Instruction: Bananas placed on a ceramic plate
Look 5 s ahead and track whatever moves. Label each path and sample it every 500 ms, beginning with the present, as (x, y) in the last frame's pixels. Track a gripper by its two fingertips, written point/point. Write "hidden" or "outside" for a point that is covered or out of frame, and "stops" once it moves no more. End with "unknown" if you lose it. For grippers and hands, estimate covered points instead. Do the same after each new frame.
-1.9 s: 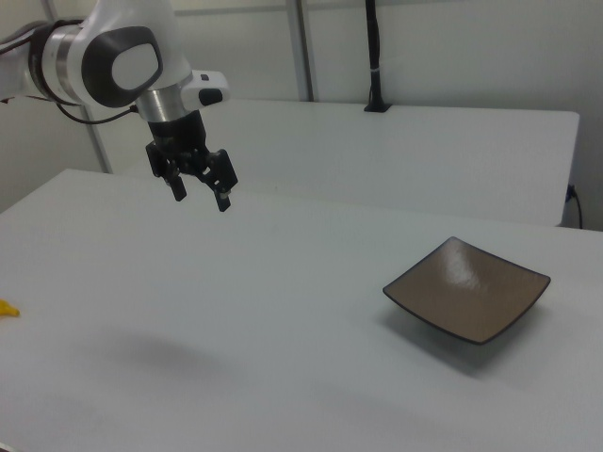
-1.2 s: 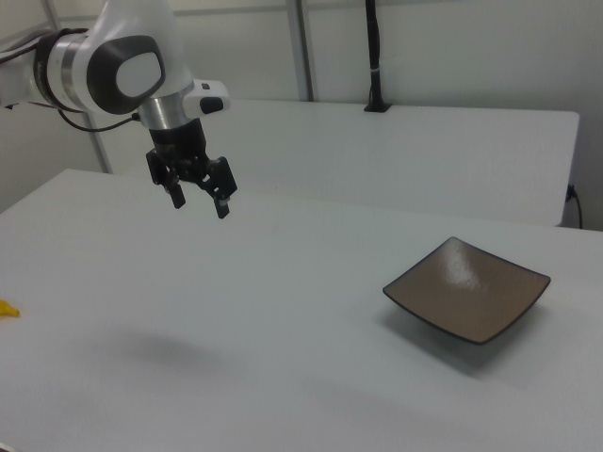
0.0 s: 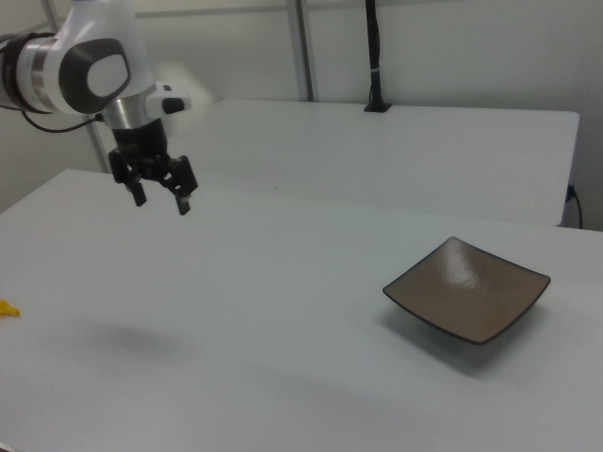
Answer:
yellow banana: (2, 308) (2, 308) (2, 308) (2, 308) (2, 308) (2, 307) (3, 302) (23, 291) (58, 275) (92, 258) (166, 250)
black robot gripper: (140, 204)/(185, 213) outside outside outside outside outside outside outside outside (80, 261)/(100, 264) (152, 255)/(171, 257)

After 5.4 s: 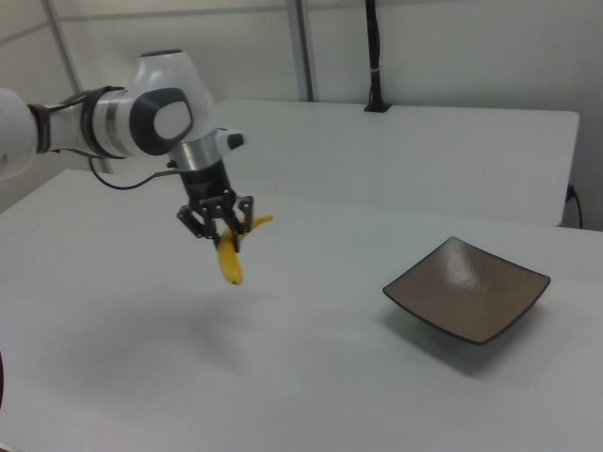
yellow banana: (233, 244) (306, 251) (380, 257) (433, 265) (445, 274) (457, 283) (463, 287) stops
black robot gripper: (220, 250)/(237, 251) (295, 253)/(311, 257) (371, 257)/(386, 263) (410, 256)/(427, 265) (373, 245)/(401, 259) (337, 234)/(376, 254) (294, 225)/(340, 246) (246, 219)/(293, 236) (198, 212)/(246, 225) (172, 210)/(221, 219) (172, 211)/(221, 219)

